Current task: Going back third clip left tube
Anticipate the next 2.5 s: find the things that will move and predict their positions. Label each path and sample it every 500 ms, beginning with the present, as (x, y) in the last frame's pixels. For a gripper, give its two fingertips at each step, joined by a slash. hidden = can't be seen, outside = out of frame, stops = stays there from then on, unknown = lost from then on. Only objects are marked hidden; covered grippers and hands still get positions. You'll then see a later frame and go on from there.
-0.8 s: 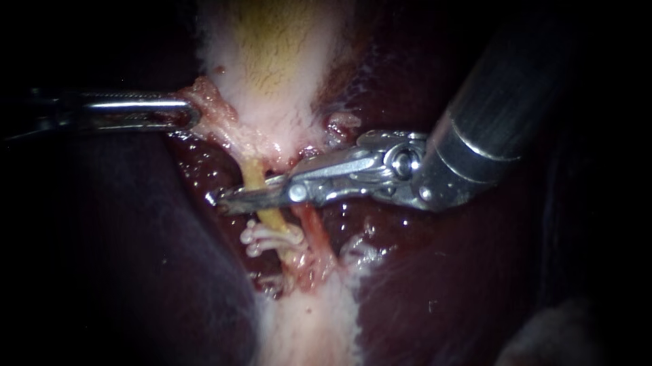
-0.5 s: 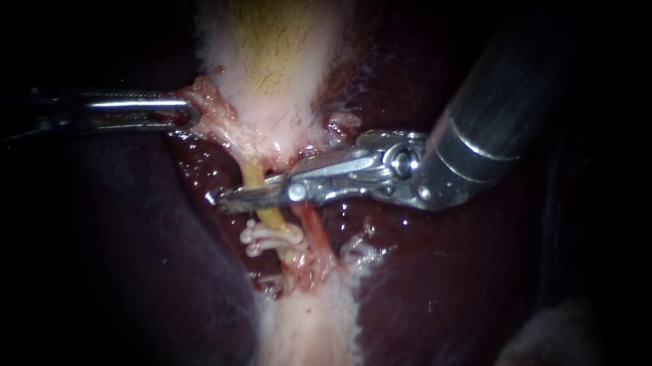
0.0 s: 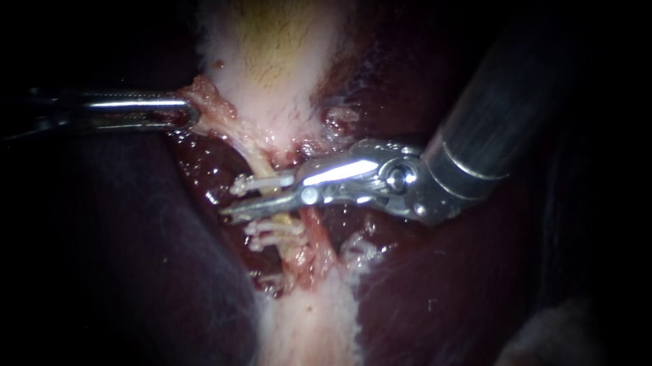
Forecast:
white surgical clip: (262, 184) (262, 178) (258, 180) (256, 181) (265, 183) (283, 186)
gallbladder with tubes: (275, 109) (275, 108) (274, 108) (274, 108) (281, 110) (292, 114)
left gripper: (198, 108)/(197, 120) (198, 109)/(197, 121) (198, 109)/(197, 122) (199, 110)/(198, 122) (212, 114)/(210, 126) (239, 125)/(237, 136)
right gripper: (234, 187)/(222, 215) (253, 172)/(246, 207) (319, 170)/(315, 219) (379, 167)/(378, 226) (390, 167)/(394, 228) (394, 171)/(398, 234)

